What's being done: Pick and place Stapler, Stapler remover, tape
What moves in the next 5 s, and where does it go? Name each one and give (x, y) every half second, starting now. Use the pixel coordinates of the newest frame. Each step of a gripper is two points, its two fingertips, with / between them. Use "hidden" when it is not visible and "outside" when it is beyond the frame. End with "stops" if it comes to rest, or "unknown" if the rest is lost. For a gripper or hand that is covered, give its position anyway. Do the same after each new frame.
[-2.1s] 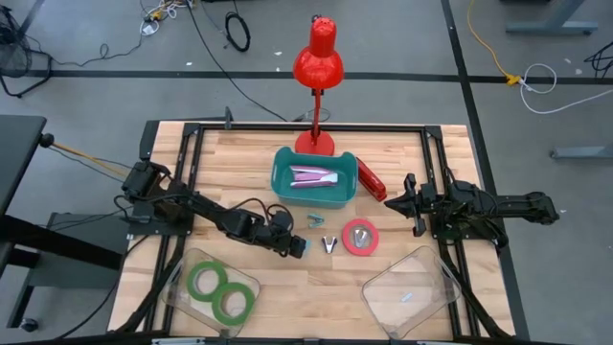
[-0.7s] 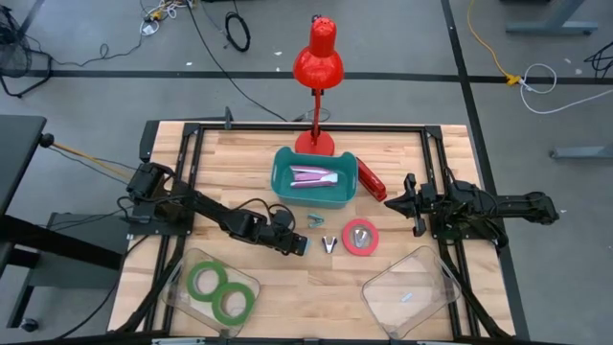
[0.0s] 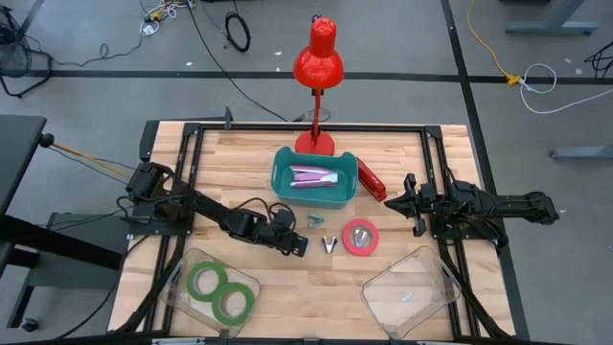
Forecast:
light blue staple remover: (305, 245) (313, 242) (343, 230) (355, 219) (356, 219) (358, 216) (361, 210) (363, 204) (362, 177) (358, 159) (352, 155)
robot's left gripper: (301, 242)/(301, 242) (313, 243)/(313, 243) (342, 230)/(342, 230) (350, 219)/(350, 219) (351, 221)/(351, 221) (354, 216)/(354, 216) (355, 214)/(355, 214) (357, 207)/(357, 207) (359, 184)/(359, 184) (353, 163)/(353, 163) (348, 161)/(348, 161)
robot's right gripper: (385, 204)/(385, 203) (385, 204)/(385, 203) (385, 204)/(385, 203) (385, 204)/(385, 203) (385, 204)/(385, 203) (401, 186)/(401, 185) (410, 177)/(410, 177) (400, 174)/(400, 174) (392, 172)/(392, 172) (386, 165)/(386, 160) (363, 171)/(365, 160)

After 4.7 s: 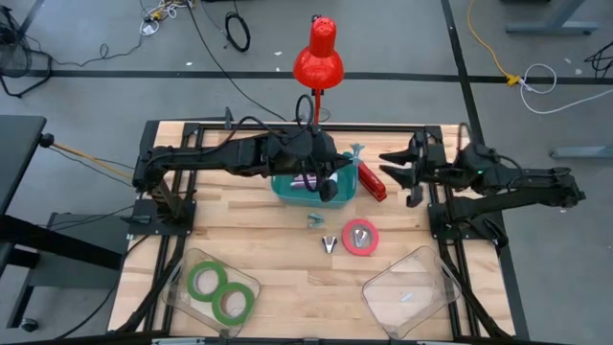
light blue staple remover: (355, 154) (351, 155) (349, 156) (348, 156) (346, 156) (347, 157) (348, 160) (352, 172) (354, 186) (360, 219) (373, 252)
robot's left gripper: (350, 160)/(350, 160) (346, 161)/(346, 161) (344, 162)/(344, 162) (344, 162)/(344, 162) (343, 162)/(343, 162) (342, 159)/(344, 165) (334, 159)/(339, 175) (318, 171)/(319, 173) (324, 179)/(324, 179) (299, 187)/(299, 187) (283, 188)/(283, 188)
robot's right gripper: (378, 166)/(379, 157) (358, 169)/(360, 159) (353, 167)/(355, 158) (351, 165)/(352, 160) (352, 163)/(352, 162) (352, 163)/(352, 163) (354, 163)/(354, 163) (358, 177)/(358, 177) (360, 192)/(360, 192) (367, 222)/(367, 222) (385, 260)/(385, 260)

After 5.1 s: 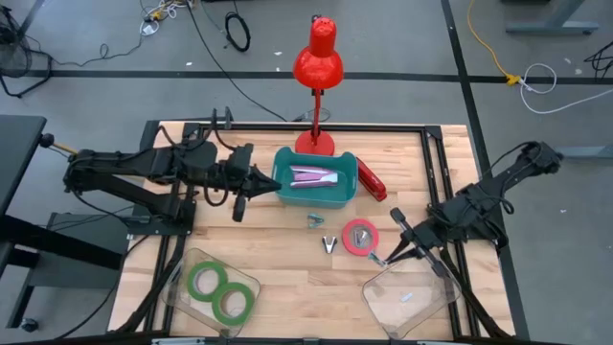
light blue staple remover: (376, 259) (390, 272) (404, 285) hidden hidden hidden hidden hidden hidden hidden (415, 277)
robot's left gripper: (281, 187)/(281, 187) (269, 182)/(269, 182) (267, 180)/(267, 180) (267, 180)/(267, 180) (267, 180)/(267, 180) (267, 181)/(267, 181) (267, 181)/(267, 181) (267, 181)/(267, 181) (254, 171)/(254, 171) (247, 166)/(247, 166) (247, 165)/(247, 165)
robot's right gripper: (388, 264)/(388, 264) (406, 285)/(406, 285) (415, 300)/(415, 300) (417, 285)/(417, 285) (420, 281)/(419, 280) (423, 287)/(417, 276) (417, 291)/(410, 279) (396, 273)/(393, 260) (387, 240)/(390, 228) (382, 211)/(389, 201) (392, 197)/(400, 188)

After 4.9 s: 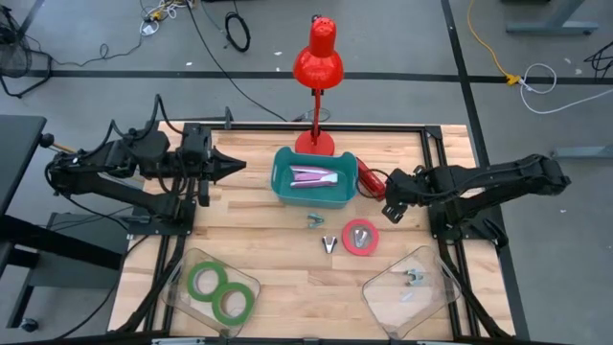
robot's left gripper: (247, 165)/(247, 165) (247, 165)/(247, 165) (247, 165)/(247, 165) (247, 165)/(247, 165) (247, 163)/(247, 163) (247, 162)/(247, 162) (246, 161)/(247, 162) (246, 162)/(246, 162) (243, 172)/(243, 172) (242, 186)/(242, 186) (243, 172)/(243, 172)
robot's right gripper: (389, 199)/(397, 190) (396, 185)/(404, 177) (385, 183)/(392, 174) (380, 190)/(386, 182) (379, 192)/(388, 183) (369, 192)/(381, 181) (369, 191)/(379, 183) stops

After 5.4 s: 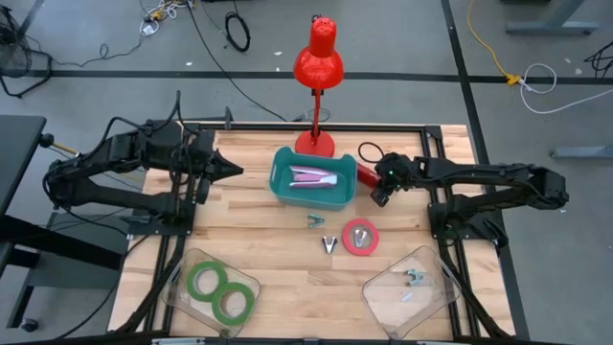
red stapler: (369, 177) (368, 163) (367, 149) (349, 151) (333, 157) (318, 173) (312, 181) (311, 188) stops
robot's right gripper: (374, 184)/(378, 179) (382, 164)/(387, 159) (381, 154)/(386, 148) (363, 159)/(367, 153) (346, 162)/(348, 156) (333, 179)/(335, 172) (324, 186)/(325, 180) (322, 192)/(324, 186) (322, 195)/(323, 189) (320, 195)/(323, 186) (316, 199)/(320, 185)

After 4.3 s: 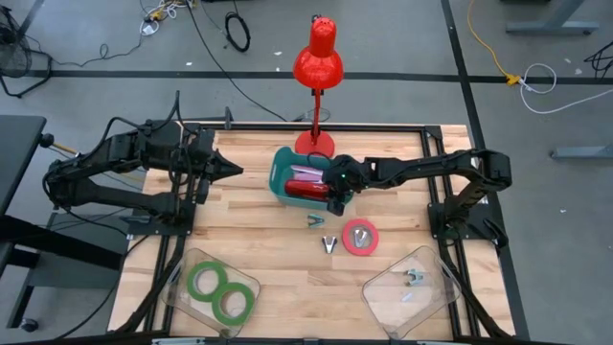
robot's left gripper: (243, 171)/(243, 171) (244, 171)/(244, 171) (244, 170)/(244, 171) (244, 170)/(244, 170) (232, 177)/(232, 177) stops
robot's right gripper: (321, 194)/(323, 188) (319, 199)/(324, 185) (318, 197)/(320, 183) (326, 202)/(327, 185) (341, 223)/(341, 205) (348, 234)/(347, 216) (355, 240)/(349, 221) (377, 246)/(367, 229) (382, 251)/(371, 237) stops

